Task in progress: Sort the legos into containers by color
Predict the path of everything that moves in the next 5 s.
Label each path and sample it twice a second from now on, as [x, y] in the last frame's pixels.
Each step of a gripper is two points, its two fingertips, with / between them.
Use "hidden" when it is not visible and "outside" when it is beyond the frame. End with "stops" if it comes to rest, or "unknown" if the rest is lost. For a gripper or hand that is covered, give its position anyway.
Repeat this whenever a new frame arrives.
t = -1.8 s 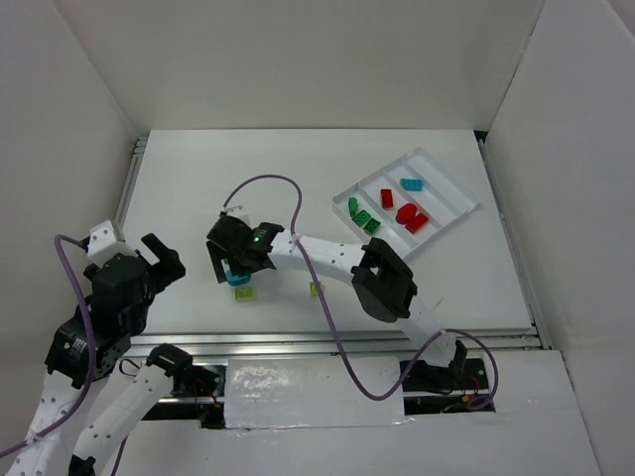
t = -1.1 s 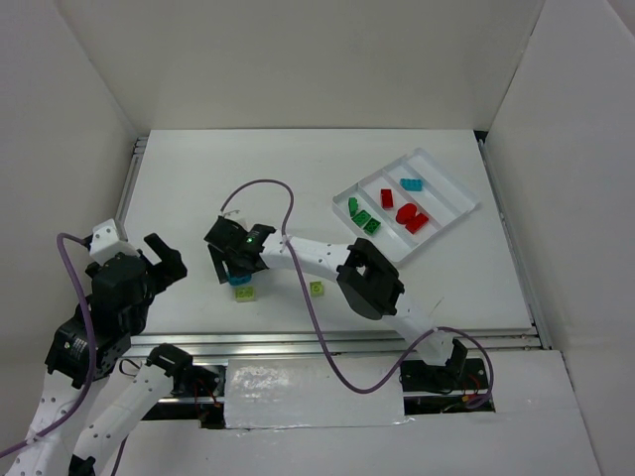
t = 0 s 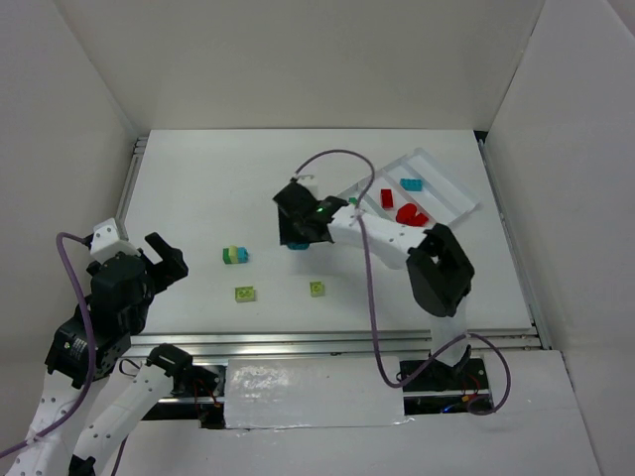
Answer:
rounded cyan brick: [298, 243] [411, 178] [433, 190] [428, 198] stops
small square lime brick: [316, 289] [316, 289] [316, 289] [316, 289] [316, 289] [316, 289] hidden hidden hidden [434, 178] [434, 178]
robot's left gripper: [142, 266]/[178, 250] [141, 266]/[178, 249] [144, 264]/[180, 248] [141, 265]/[177, 248] [128, 272]/[163, 251] [133, 270]/[168, 250] [133, 269]/[169, 250] [132, 269]/[167, 250] [132, 268]/[168, 249] [133, 267]/[169, 249] [122, 271]/[157, 249]
robot's right gripper: [288, 238]/[310, 237] [406, 166]/[424, 177] [426, 179]/[446, 194] [387, 170]/[415, 183] [273, 257]/[305, 251] [304, 283]/[323, 279] [312, 286]/[323, 284] [396, 165]/[405, 171] [440, 163]/[447, 170] [430, 152]/[450, 171] [265, 213]/[299, 213]

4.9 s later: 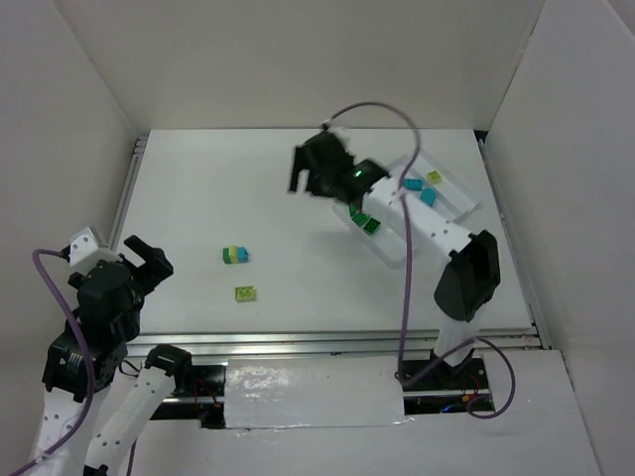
rectangular lime brick: [245, 294] [245, 294] hidden hidden hidden hidden [440, 186] [453, 196] hidden [451, 196] [451, 196]
robot's left gripper: [124, 270]/[159, 249] [117, 274]/[151, 250] [119, 273]/[153, 249] [118, 272]/[153, 250] [123, 270]/[157, 249] [143, 261]/[179, 244] [146, 259]/[183, 244] [149, 259]/[185, 244] [178, 254]/[212, 241] [217, 256]/[247, 244] [226, 258]/[252, 248]
robot's right gripper: [297, 183]/[330, 188] [233, 282]/[265, 276] [230, 295]/[261, 289] [236, 296]/[253, 292] [357, 173]/[372, 179] [423, 163]/[435, 173] [436, 182]/[448, 192] [449, 189]/[462, 203] [431, 156]/[454, 177] [341, 227]/[370, 235] [331, 235]/[360, 241]

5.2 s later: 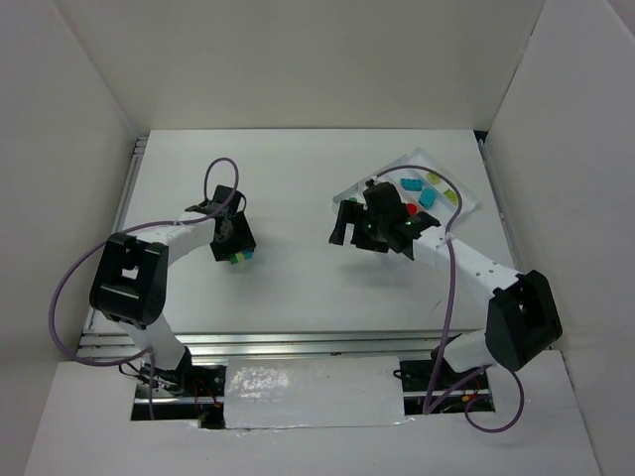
narrow green brick: [233, 258] [251, 255] [283, 256] [298, 266] [303, 270] [307, 269] [317, 265] [320, 259] [309, 270] [311, 269] [341, 234]
long lime brick: [239, 255] [256, 251] [285, 251] [298, 259] [305, 264] [307, 261] [318, 252] [322, 246] [309, 258] [309, 254] [380, 209]
small cyan brick: [247, 253] [264, 248] [293, 245] [306, 252] [314, 257] [318, 253] [328, 244] [333, 239] [320, 249] [320, 245] [395, 209]
robot's left gripper: [230, 257]/[250, 249] [241, 261]/[260, 251] [287, 256]/[298, 239] [300, 261]/[307, 244] [308, 268]/[315, 252] [313, 266]/[321, 250] [292, 233]/[304, 240] [310, 263]/[310, 285] [314, 263]/[315, 280] [317, 269]/[317, 278] [331, 243]/[337, 250]
robot's right gripper: [331, 240]/[360, 245] [321, 259]/[345, 263] [286, 270]/[304, 263] [308, 268]/[319, 245] [304, 276]/[304, 253] [304, 268]/[304, 254] [311, 259]/[312, 252] [320, 245]/[321, 242] [304, 259]/[304, 256] [304, 256]/[303, 251] [365, 208]/[371, 208]

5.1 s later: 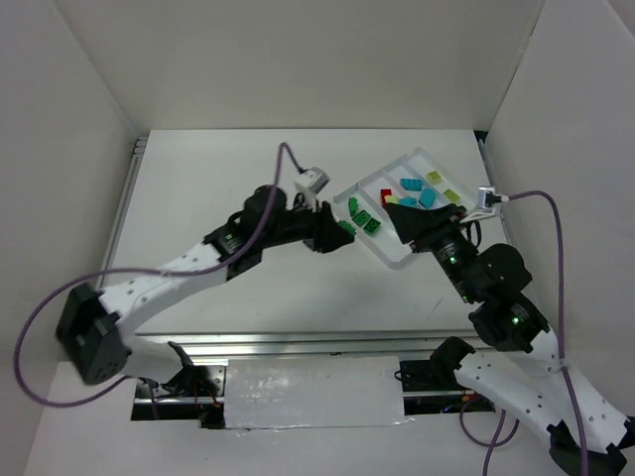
narrow green brick: [346, 228] hidden [374, 237] hidden hidden hidden [374, 237] stops
long lime brick: [393, 201] [419, 215] [392, 232] [357, 257] [327, 284] [326, 285] [340, 290] [335, 280] [335, 279] [334, 280] [337, 284]
small cyan brick: [408, 203] [435, 217] [408, 231] [371, 250] [338, 270] [335, 271] [353, 281] [349, 274] stops
robot's left gripper: [344, 231]/[352, 237] [362, 228]/[379, 234] [351, 227]/[377, 236] [307, 236]/[316, 268] [293, 266]/[301, 304] [311, 251]/[323, 295] [325, 270]/[329, 309] [328, 269]/[334, 292] [331, 276]/[337, 293] [332, 278]/[335, 289] [334, 281]/[336, 293]
robot's right gripper: [385, 202]/[392, 203] [413, 216]/[422, 219] [402, 222]/[411, 223] [341, 289]/[341, 278] [329, 285]/[327, 277] [325, 286]/[326, 284] [344, 300]/[343, 288] [336, 289]/[335, 276] [334, 286]/[332, 274] [334, 287]/[332, 275] [338, 302]/[329, 270]

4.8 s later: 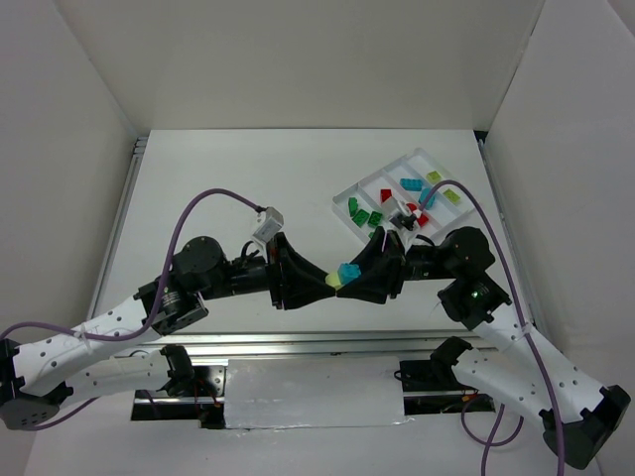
long lime brick: [334, 281] [340, 287] [341, 298] [341, 298] [342, 296] [338, 296] [326, 292] [308, 285] [312, 285] [313, 283] [317, 265]
small cyan brick: [348, 273] [351, 281] [350, 288] [350, 289] [351, 286] [357, 244] hidden hidden [447, 210] [443, 217] hidden
robot's left gripper: [332, 279]/[335, 290] [333, 283]/[335, 295] [333, 292]/[335, 304] [333, 294]/[335, 306] [333, 289]/[335, 302] [331, 295]/[334, 308] [312, 284]/[320, 293] [297, 282]/[306, 291] [302, 283]/[311, 291] [302, 282]/[312, 290] [299, 236]/[305, 240]
robot's right gripper: [335, 289]/[332, 277] [342, 304]/[334, 269] [347, 292]/[345, 261] [343, 295]/[340, 265] [344, 291]/[342, 278] [348, 267]/[348, 255] [402, 187]/[411, 194] [449, 195]/[457, 202] [447, 205]/[454, 212] [435, 197]/[456, 216] [356, 200]/[367, 196]

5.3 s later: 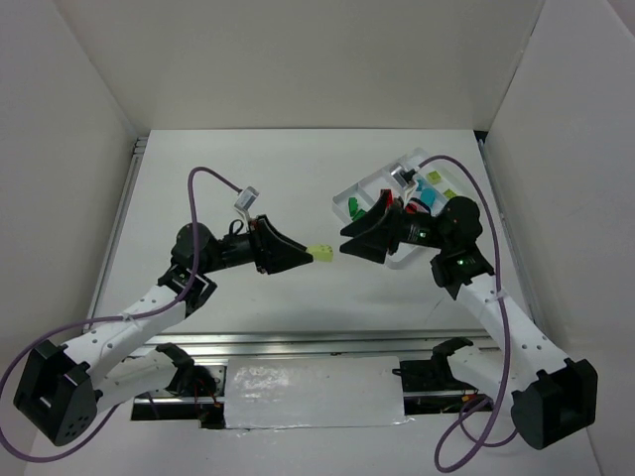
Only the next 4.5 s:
long lime brick: [319, 253] [319, 254] [321, 245] [323, 235] hidden [433, 156] [425, 164] [421, 169] stops
robot's left gripper: [310, 251]/[311, 255] [311, 252]/[309, 257] [310, 252]/[309, 258] [294, 225]/[311, 229] [225, 232]/[258, 232] [201, 258]/[234, 264] [199, 257]/[233, 262] [197, 256]/[232, 260] [159, 253]/[196, 241] [120, 246]/[159, 228]
robot's right gripper: [341, 245]/[341, 231] [330, 261]/[327, 247] [322, 257]/[321, 253] [324, 243]/[325, 240] [419, 174]/[426, 182] [429, 154]/[435, 162] [419, 158]/[427, 171] [421, 136]/[436, 159] [416, 151]/[445, 166] [448, 224]/[483, 229]

